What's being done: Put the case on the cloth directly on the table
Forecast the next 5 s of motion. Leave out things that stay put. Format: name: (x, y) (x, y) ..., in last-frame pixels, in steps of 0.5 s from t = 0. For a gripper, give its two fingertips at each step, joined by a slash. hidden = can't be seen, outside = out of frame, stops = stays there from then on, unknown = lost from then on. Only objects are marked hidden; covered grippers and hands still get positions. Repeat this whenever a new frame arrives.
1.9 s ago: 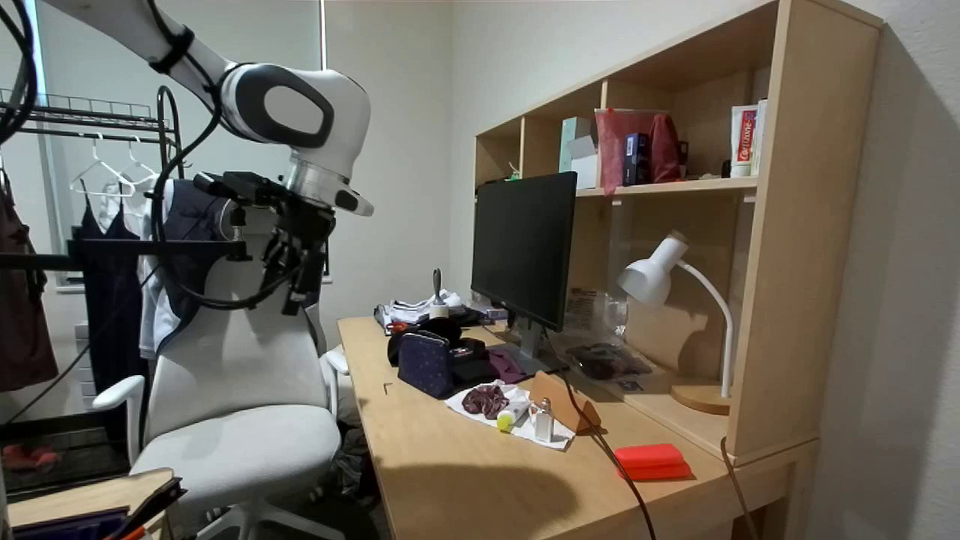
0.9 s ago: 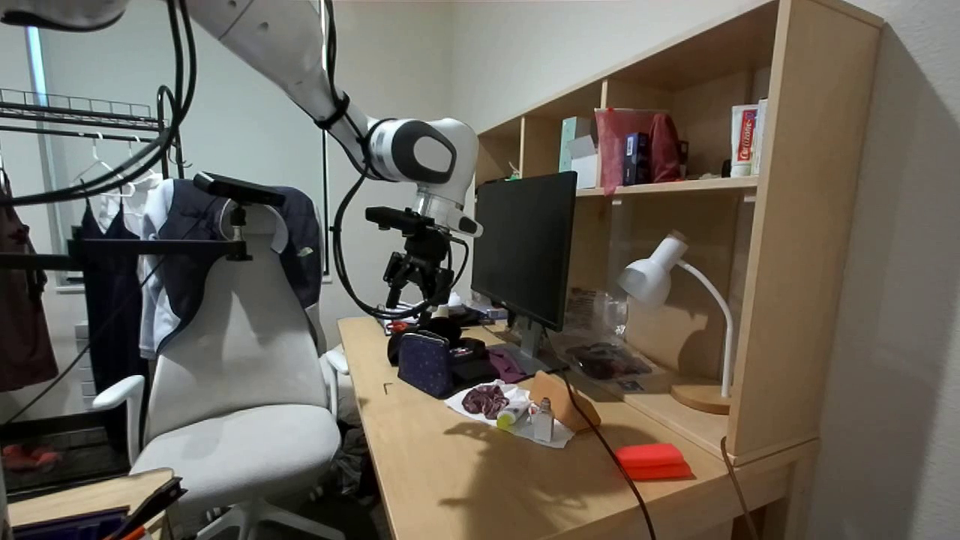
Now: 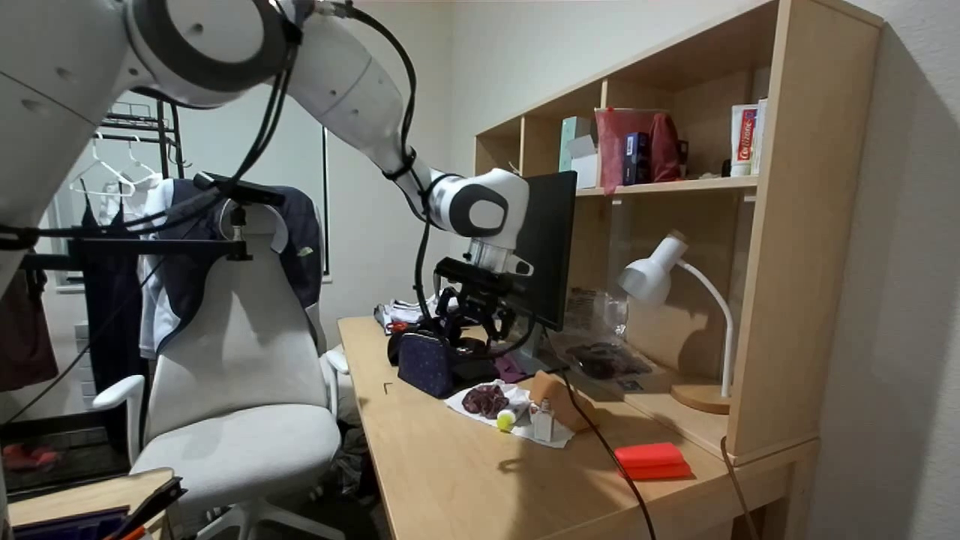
brown triangular case: (564, 403) (564, 403) (564, 403) (564, 403) (564, 403) (564, 403) (564, 403) (564, 403) (570, 409) (578, 418) (586, 426)
white cloth: (511, 414) (511, 414) (511, 414) (511, 414) (511, 414) (511, 414) (511, 414) (511, 414) (516, 419) (522, 425) (528, 432)
small glass bottle: (543, 422) (543, 422) (543, 422) (543, 422) (543, 422) (543, 422) (543, 422) (543, 422) (545, 427) (549, 435) (552, 442)
purple scrunchie: (485, 401) (485, 401) (485, 401) (485, 401) (485, 401) (485, 401) (485, 401) (485, 401) (489, 403) (496, 407) (502, 411)
white tube with yellow cap: (511, 415) (511, 415) (511, 415) (511, 415) (511, 415) (511, 415) (511, 415) (511, 415) (514, 419) (519, 425) (523, 430)
gripper: (484, 355)/(447, 340) (496, 367)/(459, 350) (503, 378)/(465, 364) (517, 391)/(477, 379) (538, 387)/(499, 378) (554, 387)/(515, 379) (561, 384)/(522, 378) (559, 373)/(521, 368) (558, 382)/(519, 377) (564, 394)/(525, 388) (586, 417)/(544, 408)

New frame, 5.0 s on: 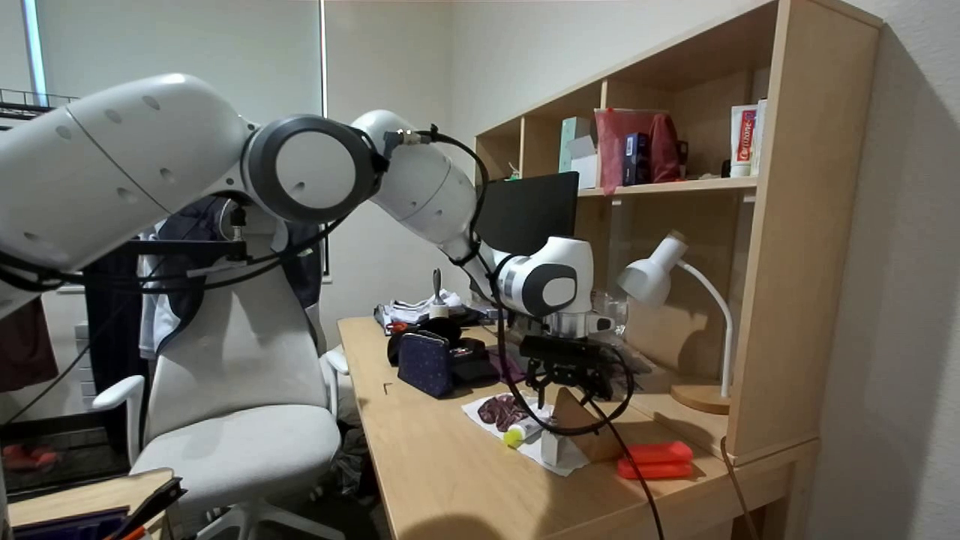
brown triangular case: (586, 426) (584, 423) (585, 423) (585, 423) (585, 424) (583, 424) (577, 422) (568, 417) (561, 406) (560, 395) (535, 388)
small glass bottle: (552, 442) (550, 440) (550, 440) (550, 440) (550, 440) (550, 440) (543, 437) (529, 430) (513, 420) stops
purple scrunchie: (502, 411) (499, 411) (499, 411) (499, 411) (499, 411) (499, 411) (494, 409) (490, 402) (502, 391) stops
white tube with yellow cap: (523, 430) (522, 429) (522, 429) (522, 429) (522, 429) (521, 429) (515, 427) (508, 420) (509, 409) stops
gripper: (586, 417)/(544, 408) (582, 409)/(540, 400) (586, 394)/(544, 386) (589, 398)/(547, 389) (595, 414)/(553, 403) (598, 415)/(555, 403) (587, 417)/(549, 405) (571, 414)/(553, 408) (562, 401)/(553, 398) (565, 389)/(556, 385) (540, 378)/(532, 373)

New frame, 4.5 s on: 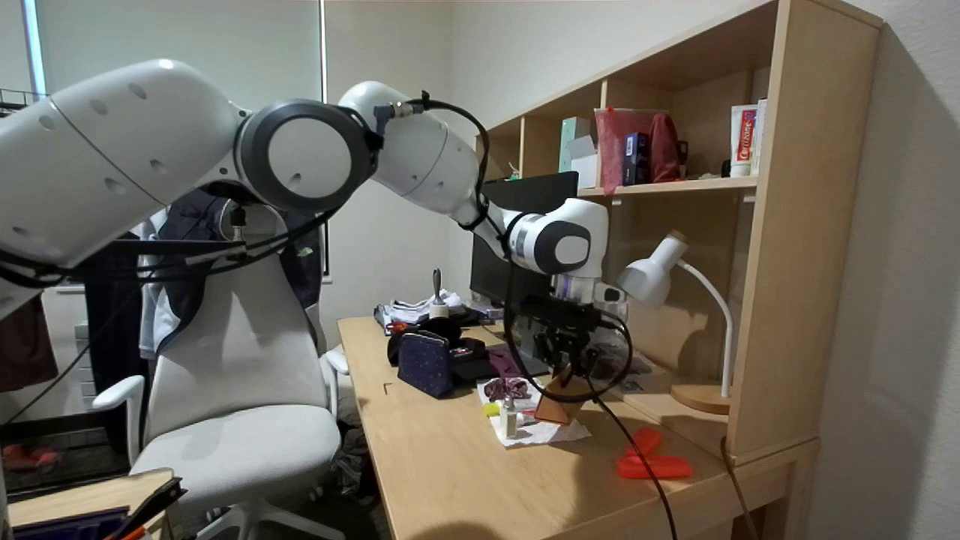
brown triangular case: (561, 396) (537, 388) (498, 396) (493, 420) (488, 444) (483, 469) (472, 489) stops
small glass bottle: (509, 417) (508, 418) (499, 426) (492, 429) (484, 431) (478, 434) hidden hidden (478, 434) stops
gripper: (566, 389)/(557, 386) (543, 378)/(535, 374) (504, 391)/(499, 385) (493, 417)/(489, 410) (475, 442)/(474, 435) (484, 460)/(481, 452) (469, 481)/(467, 471) (471, 485)/(465, 465) (497, 448)/(481, 412) (511, 368)/(487, 340) (499, 386)/(476, 357)

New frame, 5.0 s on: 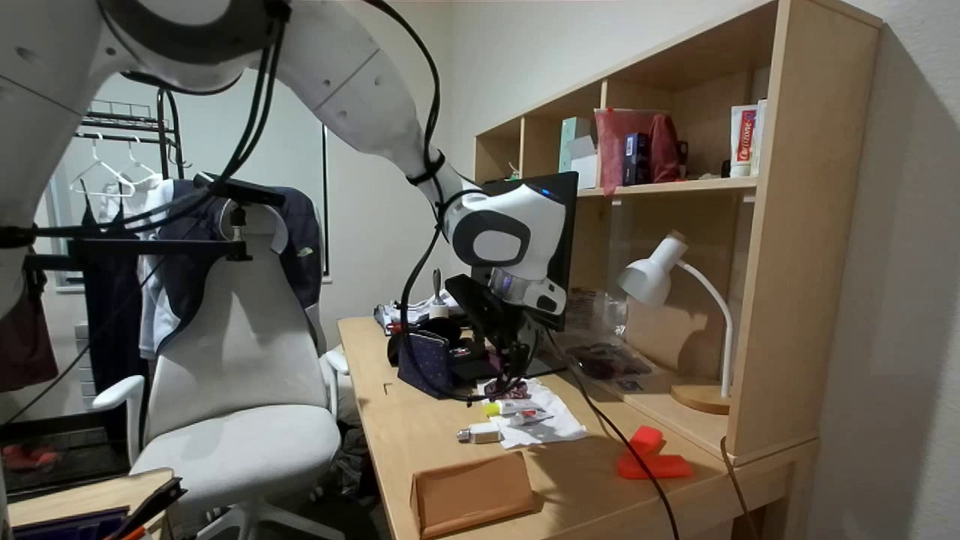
gripper: (499, 386)/(476, 357) (479, 401)/(462, 375) (463, 391)/(452, 371) (466, 390)/(454, 371) (473, 403)/(457, 383) (467, 418)/(451, 397) (470, 431)/(455, 407) (470, 439)/(460, 414) (467, 437)/(460, 417) (466, 434)/(463, 427) (456, 431)/(454, 426)

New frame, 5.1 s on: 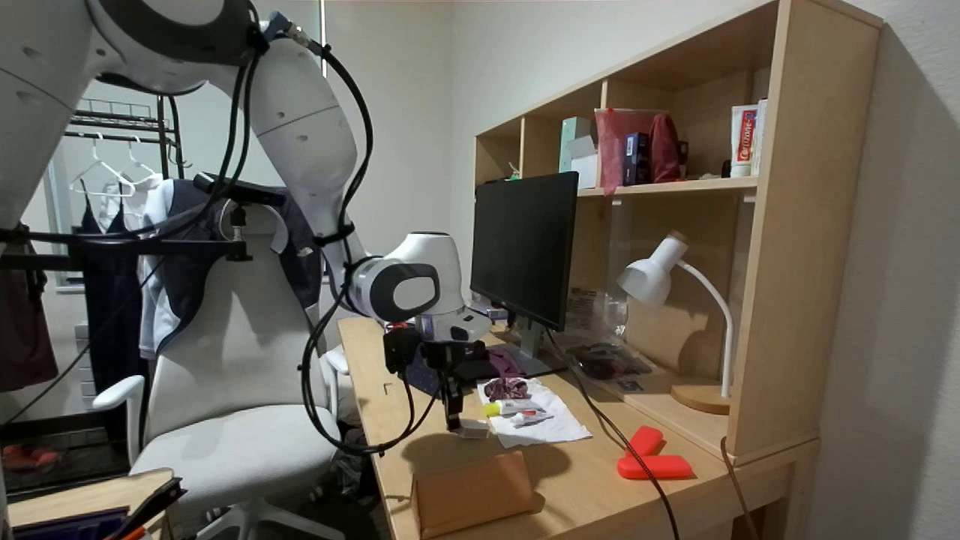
gripper: (454, 428)/(453, 423) (456, 398)/(455, 396) (465, 398)/(460, 388) (491, 395)/(477, 376) (483, 407)/(467, 384) (465, 427)/(454, 401) (453, 437)/(445, 410) (455, 445)/(447, 417) (459, 441)/(451, 425) (461, 440)/(458, 433) (455, 435)/(453, 428)

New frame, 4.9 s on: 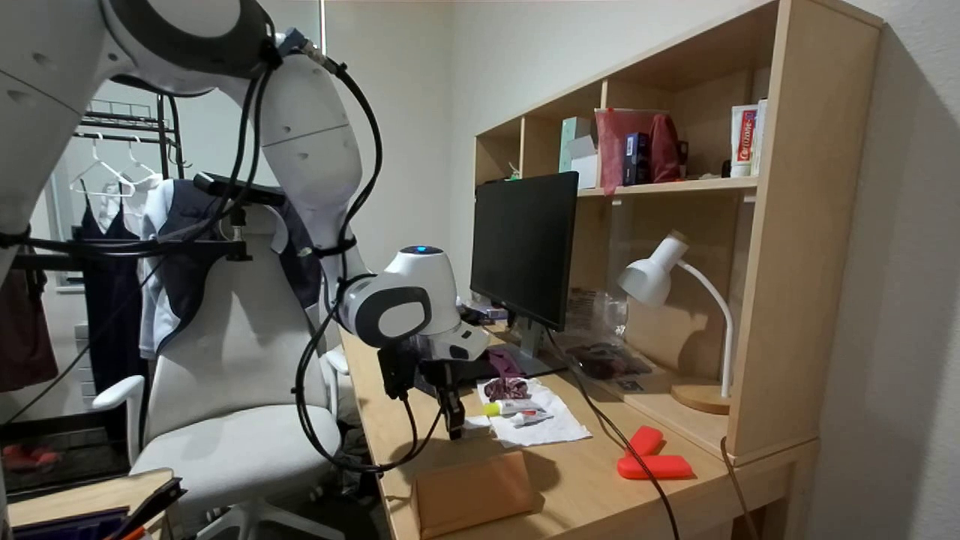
small glass bottle: (470, 426) (481, 405) (468, 400) (458, 396) (458, 396) (465, 406) (477, 417) (490, 419) (489, 415) (494, 420) (500, 427)
gripper: (456, 437)/(453, 430) (464, 412)/(461, 406) (465, 398)/(461, 393) (438, 390)/(436, 384) (438, 388)/(437, 383) (435, 394)/(434, 388) (462, 412)/(460, 406) (477, 414)/(475, 408) (474, 405)/(472, 399) (477, 404)/(475, 398) (482, 412)/(480, 405)

